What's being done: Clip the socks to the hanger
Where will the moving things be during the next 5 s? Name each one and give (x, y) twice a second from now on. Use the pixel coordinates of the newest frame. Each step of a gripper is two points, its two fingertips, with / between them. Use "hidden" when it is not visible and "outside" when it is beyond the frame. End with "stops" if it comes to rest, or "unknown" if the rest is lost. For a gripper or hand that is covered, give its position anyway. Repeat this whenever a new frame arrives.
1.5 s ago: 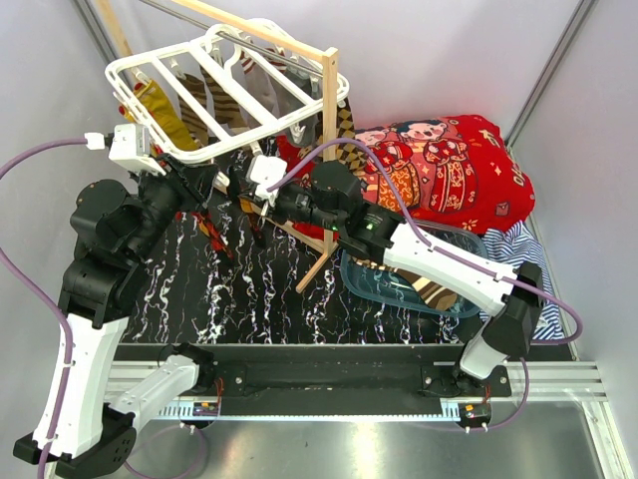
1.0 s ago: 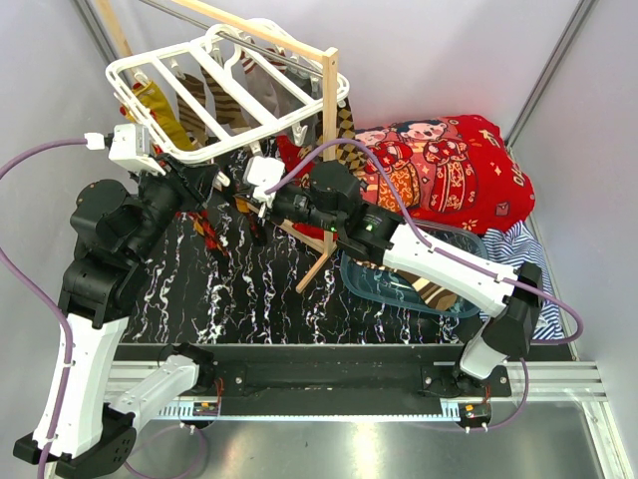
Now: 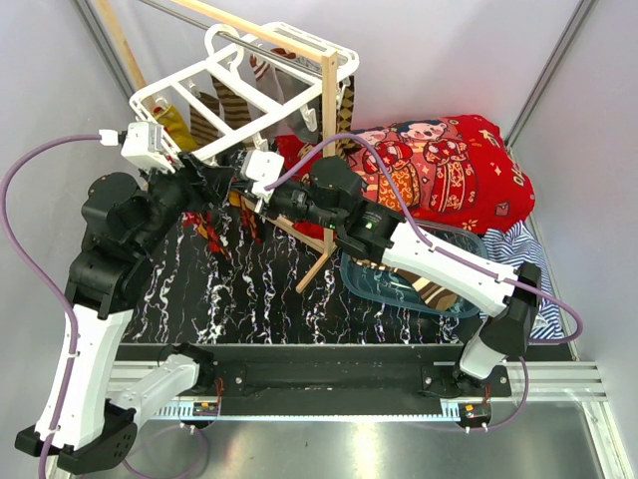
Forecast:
white plastic clip hanger: (244, 92) (241, 91) (238, 89) (240, 89) (238, 88) (235, 89) stops
red, orange and black argyle sock: (244, 210) (239, 212) (234, 215) (229, 217) (231, 215) (229, 213) (213, 220) (208, 227) (213, 230) stops
robot's left gripper: (208, 169)/(232, 168) (199, 166)/(224, 162) (193, 165)/(219, 162) (190, 167)/(216, 164) (189, 168)/(215, 164) (188, 165)/(214, 160) (174, 158)/(209, 153) (165, 169)/(201, 169) (199, 169)/(232, 170) (199, 179)/(225, 178) (198, 178)/(226, 176)
robot's right gripper: (230, 184)/(230, 184) (237, 193)/(247, 173) (251, 178)/(269, 157) (240, 165)/(262, 145) (247, 151)/(254, 146) (246, 164)/(249, 160) (223, 168)/(226, 163) (216, 184)/(218, 180) stops

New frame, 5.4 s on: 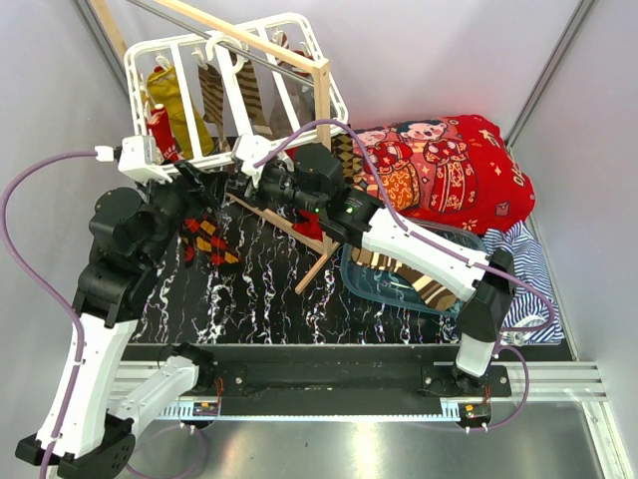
robot's left gripper: (199, 175)/(225, 171) (210, 171)/(230, 167) (213, 168)/(229, 164) (224, 165)/(226, 165) stops
robot's right gripper: (220, 184)/(222, 179) (222, 183)/(224, 179) (222, 183)/(224, 179) (224, 184)/(226, 180) (245, 222)/(257, 190) (336, 246)/(354, 225) (368, 251)/(375, 247) (366, 250)/(373, 247) (369, 253)/(370, 252) stops

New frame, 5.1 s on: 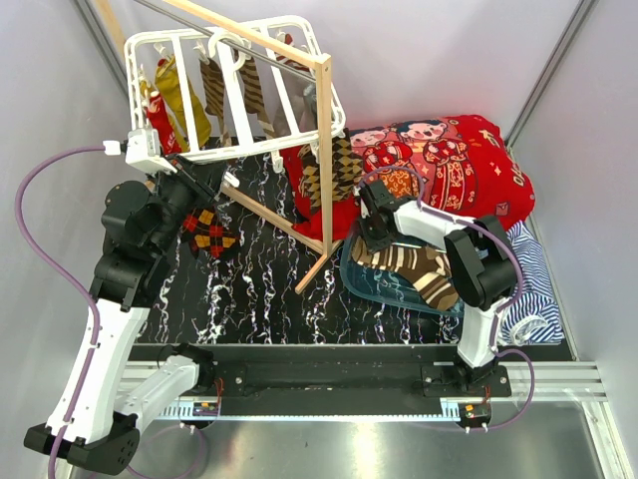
brown and cream striped sock: (415, 261) (415, 257) (398, 246) (338, 238) (266, 218) (257, 212) (254, 214) (260, 218) stops
robot's right gripper: (371, 253)/(371, 252) (373, 244)/(373, 244) (373, 221)/(373, 221) (323, 210)/(323, 210) (266, 189)/(266, 189) (249, 182)/(249, 182) stops

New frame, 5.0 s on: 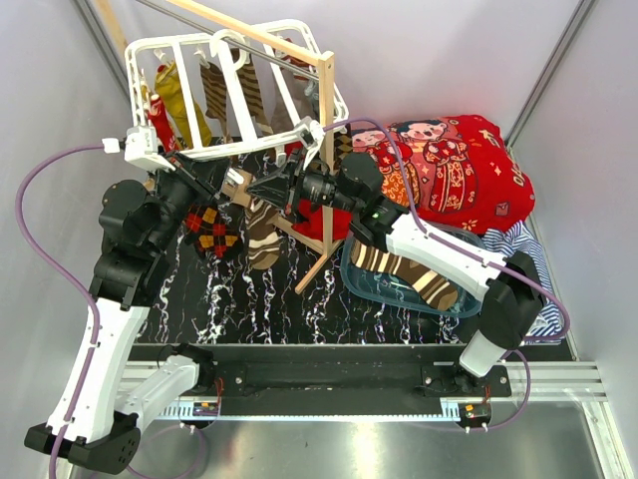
red, orange and black argyle sock: (212, 228) (212, 228) (213, 228) (215, 227) (213, 226) (213, 226) (216, 226) (224, 225) (219, 224) (209, 218) (197, 211)
brown and cream striped sock: (257, 220) (254, 219) (253, 219) (252, 218) (256, 223) (252, 217) (249, 208) (252, 204) (252, 209) (240, 206) (226, 203)
robot's left gripper: (225, 159)/(227, 158) (226, 159)/(228, 158) (227, 159)/(229, 158) (224, 158)/(232, 156) (220, 164)/(241, 159) (212, 164)/(235, 158) (209, 163)/(232, 158) (209, 164)/(232, 158) (209, 164)/(232, 158) (198, 159)/(224, 153) (182, 142)/(211, 135)
robot's right gripper: (247, 187)/(247, 187) (245, 185)/(245, 185) (243, 185)/(243, 185) (241, 184)/(241, 184) (237, 183)/(241, 176) (275, 197)/(290, 179) (281, 178)/(303, 159) (271, 166)/(295, 147) (279, 148)/(291, 140) (271, 154)/(275, 151) (240, 163)/(243, 159)

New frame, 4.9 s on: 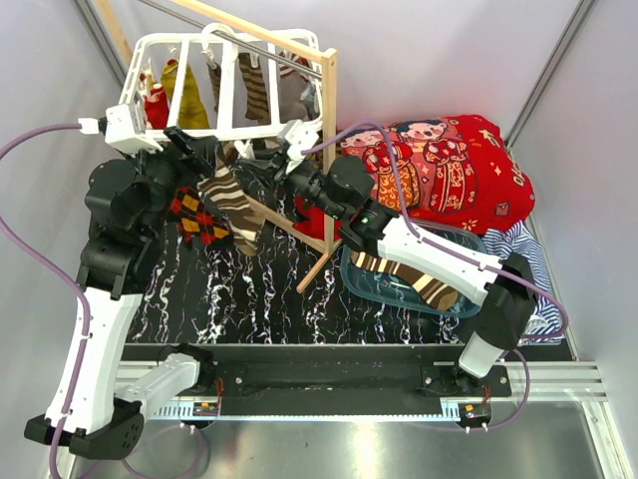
white plastic clip hanger: (225, 88) (227, 88) (214, 94) (209, 94) (209, 94) (208, 94) (217, 94) (225, 94) stops
red, orange and black argyle sock: (200, 213) (178, 202) (187, 214) (180, 219) (186, 212) (175, 212) (179, 218) (184, 217) (186, 211) (182, 213) (189, 211)
brown and cream striped sock: (230, 204) (203, 200) (216, 213) (205, 222) (211, 211) (202, 215) (205, 218) (209, 216) (217, 213) (207, 219) (217, 211)
robot's left gripper: (183, 143)/(212, 136) (175, 144)/(209, 134) (188, 158)/(223, 157) (205, 163)/(233, 161) (212, 165)/(233, 163) (219, 161)/(229, 159) stops
robot's right gripper: (243, 159)/(246, 155) (232, 176)/(235, 171) (226, 177)/(228, 172) (225, 180)/(227, 175) (224, 180)/(227, 176) (224, 181)/(226, 177) (233, 214)/(244, 190) (307, 248)/(323, 225) (363, 246)/(381, 235) (358, 256)/(370, 250) (361, 259)/(371, 254)

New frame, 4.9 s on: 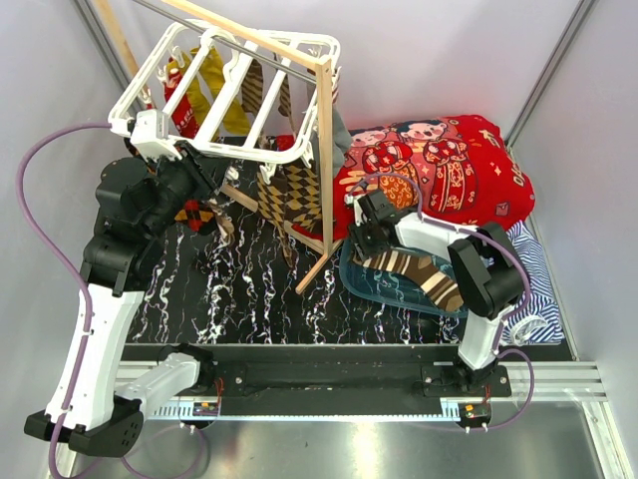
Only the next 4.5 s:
white plastic clip hanger: (226, 94) (225, 94) (226, 94) (224, 94) (226, 95) (226, 95) (225, 95) (211, 98) (216, 96) (222, 95)
brown and cream striped sock: (218, 211) (205, 216) (215, 211) (209, 213) (215, 213) (211, 217) (217, 215) (205, 217) (205, 217) (210, 212)
brown and cream striped sock: (414, 273) (422, 278) (422, 278) (424, 277) (387, 270) (315, 247) (272, 237) (261, 227) stops
robot's right gripper: (359, 258)/(370, 253) (371, 265)/(383, 260) (369, 262)/(378, 258) (375, 263)/(375, 263) (362, 236)/(362, 236) (295, 221)/(295, 221) (250, 204)/(250, 204) (247, 190)/(247, 190) stops

